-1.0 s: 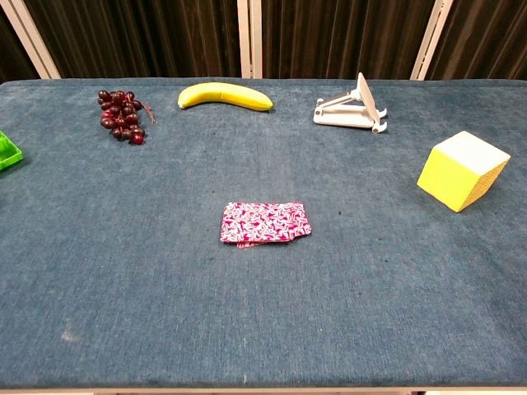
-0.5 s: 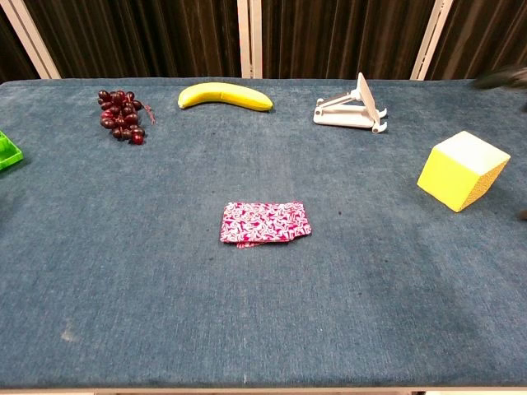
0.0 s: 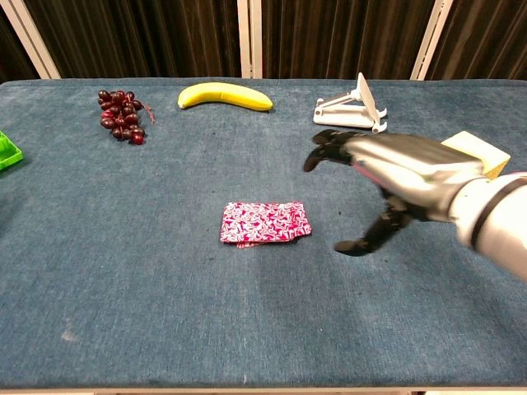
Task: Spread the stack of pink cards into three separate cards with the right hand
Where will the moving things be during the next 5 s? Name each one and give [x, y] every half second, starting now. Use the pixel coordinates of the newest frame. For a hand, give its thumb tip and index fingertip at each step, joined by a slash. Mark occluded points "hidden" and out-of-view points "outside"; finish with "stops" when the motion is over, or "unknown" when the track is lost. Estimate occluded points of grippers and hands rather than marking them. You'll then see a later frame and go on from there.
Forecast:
pink patterned card: [258, 222] [258, 222] [258, 222] [255, 223] [254, 221] [263, 196] [317, 163] stops
right robot hand: [335, 247]/[306, 170] [289, 250]/[270, 190] [268, 248]/[256, 197] [263, 246]/[253, 204] [260, 242]/[253, 203] [273, 217]/[262, 178] [320, 179]/[312, 148] [320, 179]/[310, 148] [317, 191]/[296, 145] [295, 240]/[270, 197] [283, 243]/[263, 206]

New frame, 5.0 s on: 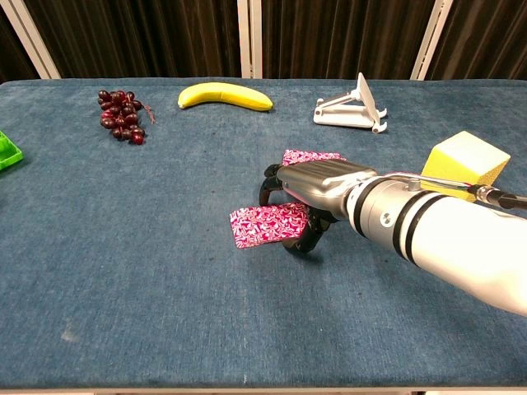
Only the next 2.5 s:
pink patterned card: [271, 224] [276, 218] [316, 215] [378, 235] [391, 251] [391, 252]
right robot hand: [283, 243]/[263, 206] [286, 236]/[265, 200] [326, 234]/[301, 197] [394, 255]/[357, 207] [447, 223]/[404, 152] [501, 151]/[463, 66]

